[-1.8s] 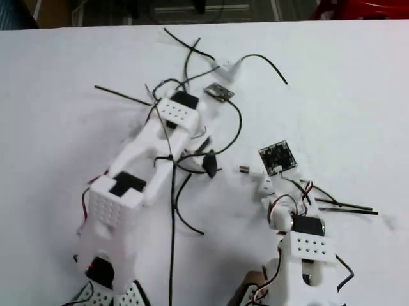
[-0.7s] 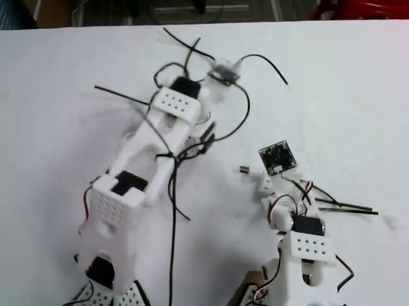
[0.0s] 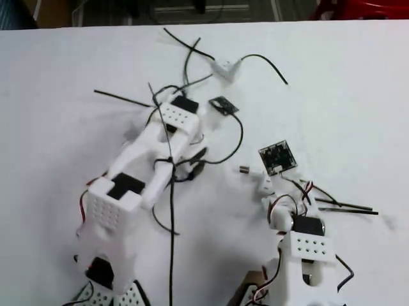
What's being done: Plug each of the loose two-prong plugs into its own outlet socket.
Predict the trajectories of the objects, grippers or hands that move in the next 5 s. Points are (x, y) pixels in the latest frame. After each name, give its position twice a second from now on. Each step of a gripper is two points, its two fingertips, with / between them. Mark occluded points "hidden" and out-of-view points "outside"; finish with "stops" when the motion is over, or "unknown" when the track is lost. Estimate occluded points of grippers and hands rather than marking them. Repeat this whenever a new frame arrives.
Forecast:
white two-prong plug with thick black cord: (255, 171) (255, 171) (255, 171) (255, 171) (255, 171) (255, 171) (255, 171) (255, 171) (258, 158) (253, 156) (246, 158)
white outlet socket with straight cord: (274, 186) (274, 186) (274, 186) (274, 186) (274, 186) (274, 186) (274, 186) (274, 186) (276, 181) (278, 180) (280, 181)
left gripper: (174, 167)/(190, 178) (174, 166)/(201, 190) (181, 150)/(211, 166) (183, 152)/(214, 164) (178, 174)/(210, 188) (181, 170)/(217, 180) (185, 172)/(221, 183) (185, 173)/(222, 183) (185, 173)/(223, 182) stops
right gripper: (281, 199)/(289, 196) (281, 199)/(289, 196) (281, 199)/(289, 196) (281, 199)/(289, 196) (282, 197)/(290, 194) (286, 187)/(293, 184) (281, 186)/(284, 195) (280, 181)/(280, 203) (284, 170)/(283, 203) (275, 162)/(271, 187) (262, 156)/(254, 168)

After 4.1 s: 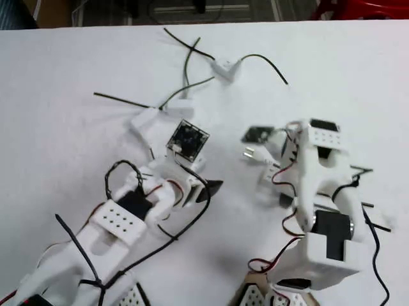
white two-prong plug with thick black cord: (258, 154) (252, 156) (245, 159) (242, 159) (242, 159) (242, 159) (242, 159) (242, 159) (241, 159) (239, 158) hidden
white two-prong plug with curved cord: (286, 169) hidden hidden (276, 165) (276, 165) (277, 164) (279, 163) stops
white outlet socket with straight cord: (276, 180) (278, 180) (281, 181) (282, 181) (282, 181) (282, 182) stops
left gripper: (185, 173)/(223, 182) (185, 172)/(222, 181) (184, 171)/(221, 180) (195, 165)/(231, 170) (217, 156)/(249, 159) (228, 155)/(256, 158) (231, 157)/(255, 162) (233, 159)/(254, 164) (232, 158)/(250, 163) (233, 157)/(245, 160) (233, 147)/(246, 151)
right gripper: (285, 167)/(284, 203) (273, 161)/(267, 184) (260, 154)/(251, 164) (294, 152)/(284, 153) (328, 172)/(320, 170) (334, 185)/(327, 184) stops

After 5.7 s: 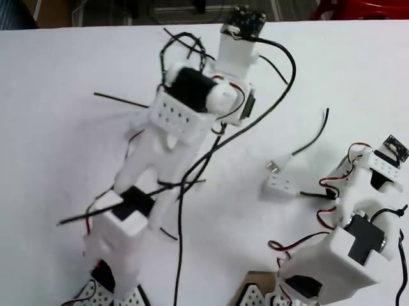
white two-prong plug with thick black cord: hidden hidden (199, 89) (178, 98) (188, 112) (207, 131) (226, 151) (231, 160) (233, 167) hidden (238, 177)
white outlet socket with straight cord: (283, 185) (283, 185) (283, 185) (283, 185) (281, 184) (278, 184) (275, 184) (274, 184) (274, 184) hidden (274, 184)
left gripper: (219, 113)/(233, 118) (204, 102)/(224, 109) (190, 91)/(215, 99) (167, 96)/(195, 103) (177, 110)/(205, 117) (197, 127)/(222, 135) (217, 144)/(238, 154) (222, 154)/(242, 165) (223, 162)/(242, 174) (228, 163)/(246, 176) (233, 164)/(251, 179)
right gripper: (334, 185)/(327, 184) (334, 185)/(327, 184) (334, 185)/(327, 184) (334, 184)/(326, 183) (331, 182)/(323, 181) (315, 165)/(315, 164) (296, 144)/(305, 144) (264, 150)/(273, 149) (229, 162)/(236, 160) (223, 148)/(230, 146) (254, 115)/(260, 113)

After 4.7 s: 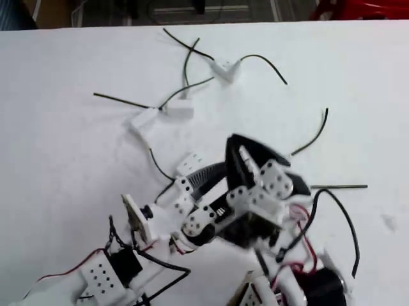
white two-prong plug with thick black cord: hidden (238, 177) (237, 177) (239, 175) (230, 155) (212, 131) hidden hidden hidden (196, 157) (191, 158)
left gripper: (230, 162)/(248, 175) (235, 164)/(252, 180) (234, 165)/(251, 181) (235, 165)/(252, 179) (224, 149)/(241, 159) (200, 131)/(217, 138) (190, 137)/(206, 144) (181, 143)/(195, 150) (181, 148)/(195, 156) (187, 152)/(201, 161) (185, 154)/(199, 163)
right gripper: (229, 136)/(235, 134) (270, 102)/(276, 99) (255, 115)/(261, 112) (258, 120)/(264, 117) (293, 114)/(301, 111) (317, 124)/(325, 122) (311, 160)/(319, 159) (305, 196)/(313, 197) (303, 210)/(311, 212) stops

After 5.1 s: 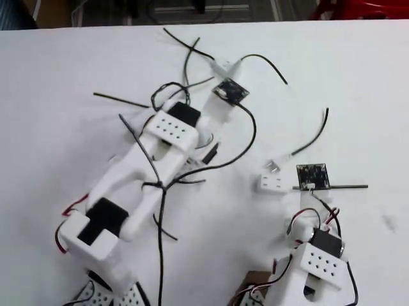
white outlet socket with curved cord: (190, 166) (190, 166) (190, 167) (190, 167) (190, 164) (195, 151) (208, 120) (210, 108) (215, 103) hidden hidden
left gripper: (184, 154)/(198, 163) (187, 157)/(201, 166) (181, 155)/(202, 166) (176, 154)/(204, 166) (178, 154)/(201, 165) (188, 145)/(203, 153) (201, 116)/(216, 124) (201, 105)/(221, 112) (207, 103)/(238, 111) (218, 110)/(253, 119) (227, 109)/(263, 118)

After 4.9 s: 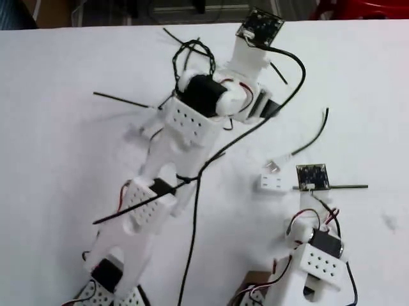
left gripper: (227, 109)/(265, 119) (226, 108)/(256, 117) (204, 124)/(233, 127) (181, 140)/(210, 137) (168, 150)/(197, 144) (169, 151)/(198, 145) stops
right gripper: (303, 210)/(311, 212) (303, 210)/(311, 212) (310, 212)/(317, 213) (317, 213)/(324, 215) (322, 207)/(330, 209) (325, 191)/(333, 193) (328, 175)/(336, 177) (316, 170)/(321, 180) (293, 172)/(293, 196) (279, 169)/(274, 201) (277, 160)/(269, 190)

